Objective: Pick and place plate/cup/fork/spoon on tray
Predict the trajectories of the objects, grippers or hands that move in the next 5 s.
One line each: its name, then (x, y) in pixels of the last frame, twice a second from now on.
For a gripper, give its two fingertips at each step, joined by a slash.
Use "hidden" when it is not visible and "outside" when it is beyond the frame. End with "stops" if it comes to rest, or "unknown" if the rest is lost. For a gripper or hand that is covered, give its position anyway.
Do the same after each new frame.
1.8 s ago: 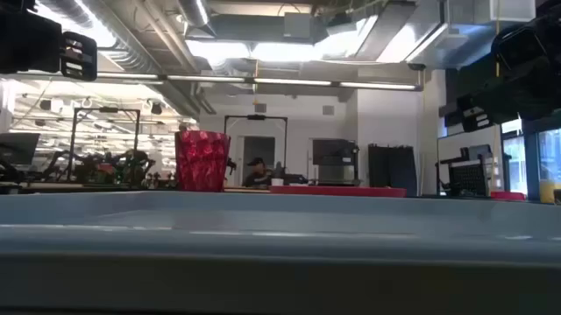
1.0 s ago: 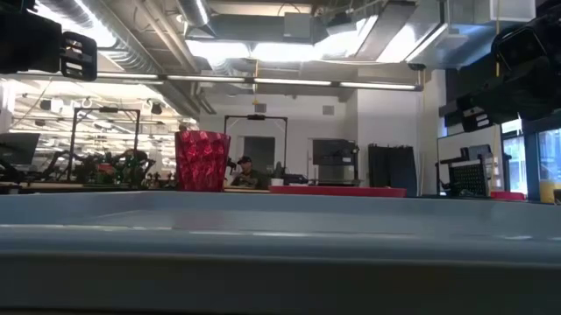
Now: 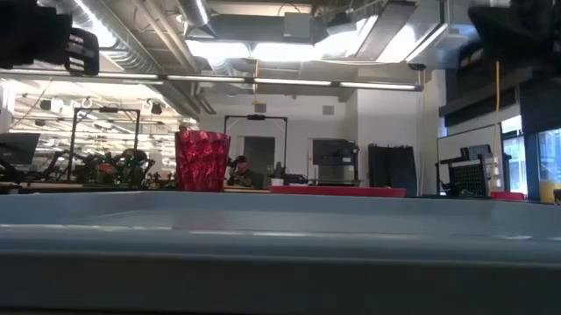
robot's left gripper: (65, 10)/(54, 6) outside (135, 5)/outside (159, 13)/(158, 8) (163, 16)/(162, 12) stops
robot's right gripper: (471, 6)/(469, 8) (446, 10)/(445, 11) (402, 6)/(403, 7) (383, 91)/(384, 90) (370, 142)/(370, 142) (367, 165)/(368, 165) (370, 183)/(371, 183) (362, 182)/(363, 182) (359, 181)/(360, 182) (363, 182)/(367, 182) (365, 181)/(371, 181)

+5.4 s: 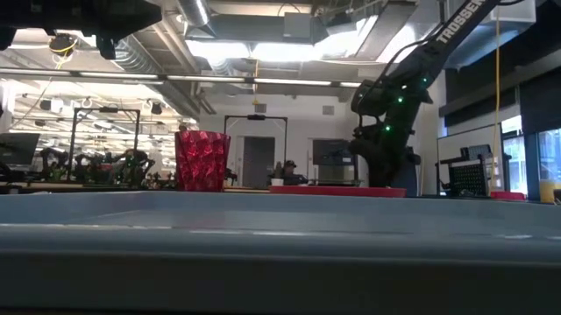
red plate: (337, 192) (335, 192) (331, 192) (333, 192) (335, 186) (344, 153) (356, 139) (365, 153) (374, 174) (378, 188) (376, 193)
robot's right gripper: (372, 192)/(378, 192) (368, 192)/(375, 193) (370, 192)/(376, 193) (374, 193)/(375, 193) (369, 184)/(369, 184) (372, 138)/(372, 138) (385, 118)/(385, 118) (382, 149)/(382, 150) (375, 143)/(376, 143) (369, 142)/(370, 143) (367, 156)/(368, 157)

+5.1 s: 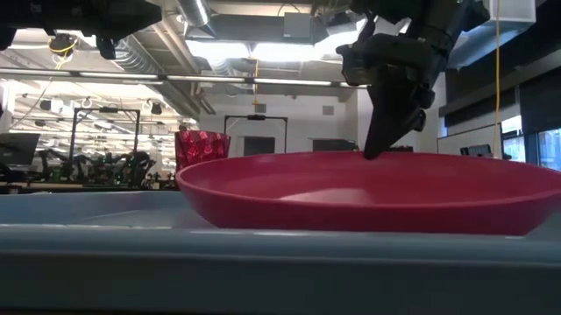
robot's right gripper: (366, 156)/(366, 157) (357, 152)/(360, 156) (269, 82)/(273, 88) (247, 83)/(250, 90) (257, 113)/(261, 118) (290, 119)/(295, 122) (322, 110)/(326, 113) (280, 83)/(284, 89) (225, 105)/(231, 110) (220, 123)/(226, 127) (218, 122)/(227, 127)

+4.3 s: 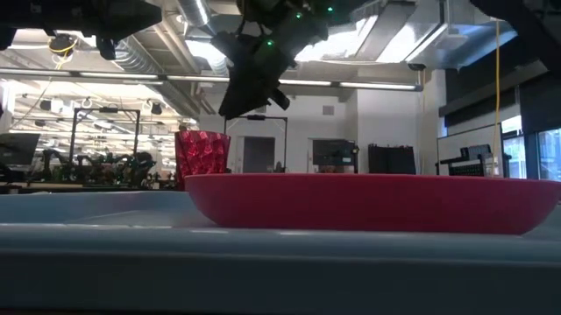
red faceted cup: (202, 162) (202, 162) (202, 162) (203, 162) (204, 161) (204, 159) (202, 133) (200, 134) (197, 153) (194, 157) (194, 158)
robot's right gripper: (223, 115)/(228, 119) (217, 121)/(223, 125) (217, 121)/(228, 128) (214, 136)/(226, 143) (215, 146)/(226, 153) (220, 148)/(221, 148) (220, 104)/(221, 105) (206, 118)/(207, 118) (206, 131)/(208, 132) stops

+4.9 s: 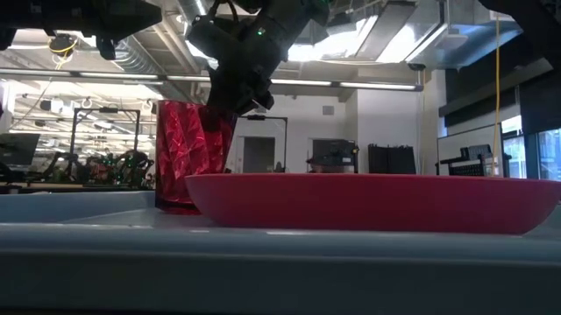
robot's right gripper: (204, 129)/(206, 130) (203, 129)/(208, 132) (201, 129)/(209, 132) (200, 119)/(208, 122) (222, 94)/(229, 96) (320, 95)/(323, 91) (403, 111)/(405, 113) (531, 155)/(539, 160) outside outside outside

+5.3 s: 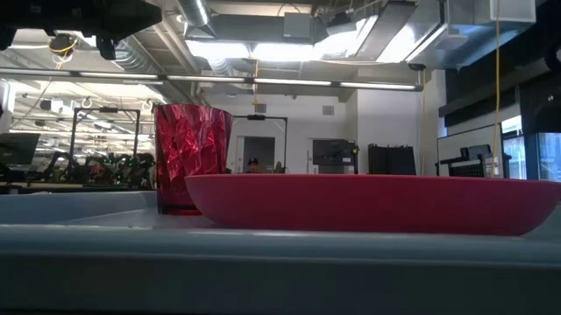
thin utensil: hidden hidden hidden hidden (538, 160) hidden hidden (542, 227) stops
robot's right gripper: outside outside outside outside outside (507, 163)/(509, 164) (512, 206)/(516, 207) (512, 206)/(528, 207) (448, 135)/(460, 138) (408, 50)/(412, 47) (435, 71)/(440, 67)

